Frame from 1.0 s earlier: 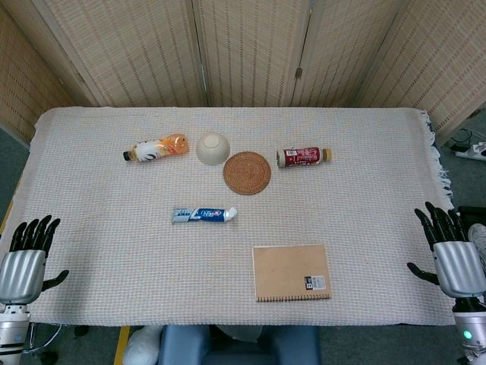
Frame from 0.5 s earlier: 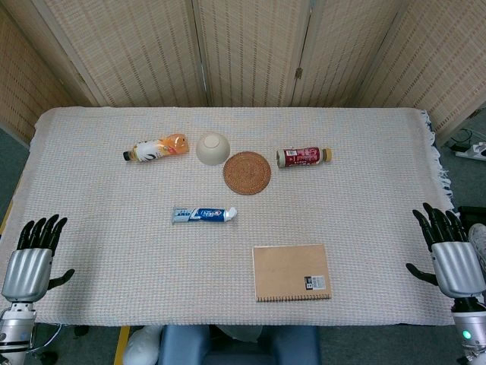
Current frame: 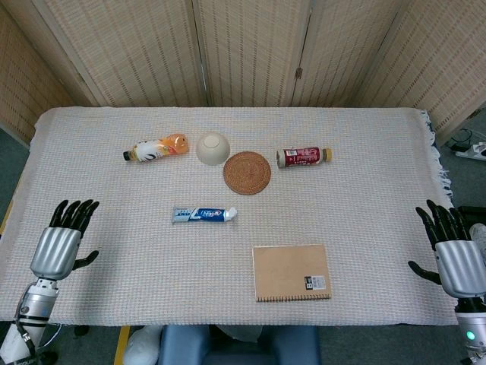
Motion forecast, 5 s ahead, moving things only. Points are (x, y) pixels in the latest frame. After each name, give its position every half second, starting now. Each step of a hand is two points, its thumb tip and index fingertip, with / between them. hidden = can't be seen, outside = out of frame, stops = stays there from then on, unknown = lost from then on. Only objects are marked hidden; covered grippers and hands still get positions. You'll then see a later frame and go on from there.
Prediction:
blue and white toothpaste tube: (204, 215) (204, 215) (204, 215) (204, 215) (204, 215) (205, 216) (211, 219) (227, 233) (234, 238) stops
left robot hand: (97, 252)/(99, 202) (147, 230)/(159, 186) (176, 227)/(190, 194) (194, 226)/(205, 199) (200, 224)/(208, 202) (201, 221)/(207, 206) (205, 225)/(210, 211) (218, 238)/(225, 225) (225, 243)/(232, 230) stops
right robot hand: (409, 262)/(417, 208) (409, 265)/(417, 210) (410, 265)/(418, 210) (412, 265)/(419, 210) (413, 265)/(421, 211) (407, 265)/(414, 210) (381, 263)/(378, 209) (327, 256)/(310, 216) (287, 265)/(266, 236) (279, 263)/(259, 238) (283, 259)/(264, 236)

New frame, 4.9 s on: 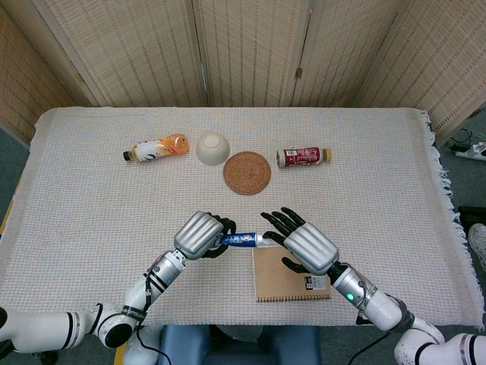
blue and white toothpaste tube: (236, 240) (237, 240) (240, 240) (243, 240) (245, 239) (245, 237) (242, 236) (238, 236) (224, 233) (207, 230) (192, 227)
left robot hand: (226, 246)/(232, 233) (227, 245)/(232, 232) (229, 246)/(235, 233) (233, 247)/(238, 233) (235, 247)/(241, 233) (235, 244)/(240, 230) (236, 243)/(241, 229) (236, 243)/(242, 229) (221, 240)/(227, 226) (203, 236)/(211, 218) (188, 233)/(201, 209)
right robot hand: (283, 259)/(264, 236) (286, 259)/(267, 235) (286, 257)/(269, 234) (283, 260)/(266, 226) (270, 278)/(256, 214) (262, 272)/(248, 207) (254, 263)/(241, 198) (252, 267)/(237, 201) (279, 258)/(268, 188) (301, 254)/(295, 185) (310, 255)/(307, 190)

